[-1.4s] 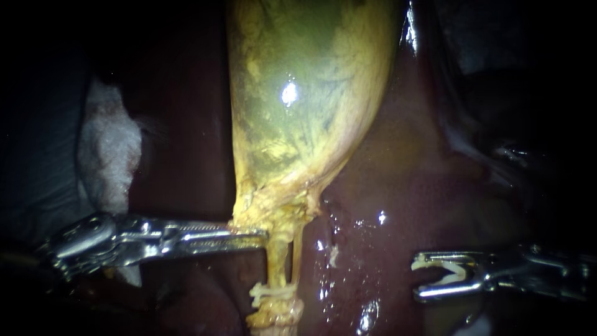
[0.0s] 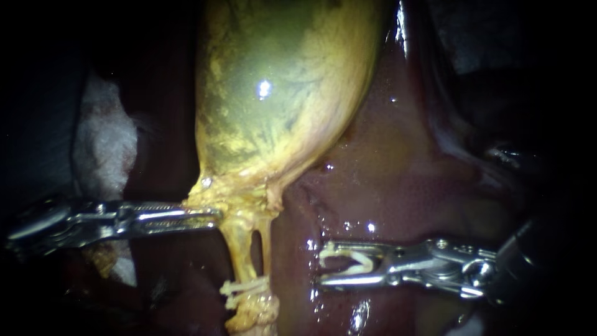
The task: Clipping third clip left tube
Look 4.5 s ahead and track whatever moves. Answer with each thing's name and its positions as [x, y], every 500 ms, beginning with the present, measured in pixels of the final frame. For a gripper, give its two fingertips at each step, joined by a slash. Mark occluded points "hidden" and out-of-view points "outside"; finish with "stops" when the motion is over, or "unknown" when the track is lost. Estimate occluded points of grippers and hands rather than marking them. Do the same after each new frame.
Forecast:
white surgical clip: [349, 262] [306, 262] [273, 260] [273, 256] [274, 251] [273, 248] [260, 253] [253, 257] [252, 253] [254, 248]
left gripper: [223, 214]/[220, 225] [223, 214]/[220, 225] [223, 215]/[220, 226] [223, 215]/[221, 227] [224, 216]/[222, 227] [225, 217]/[223, 229] [230, 221]/[229, 232] stops
right gripper: [322, 246]/[318, 283] [282, 246]/[275, 283] [250, 245]/[240, 282] [251, 240]/[241, 275] [252, 235]/[242, 269] [251, 232]/[241, 265] [240, 237]/[229, 270] [232, 243]/[222, 273] [228, 245]/[226, 258] [229, 243]/[228, 252]

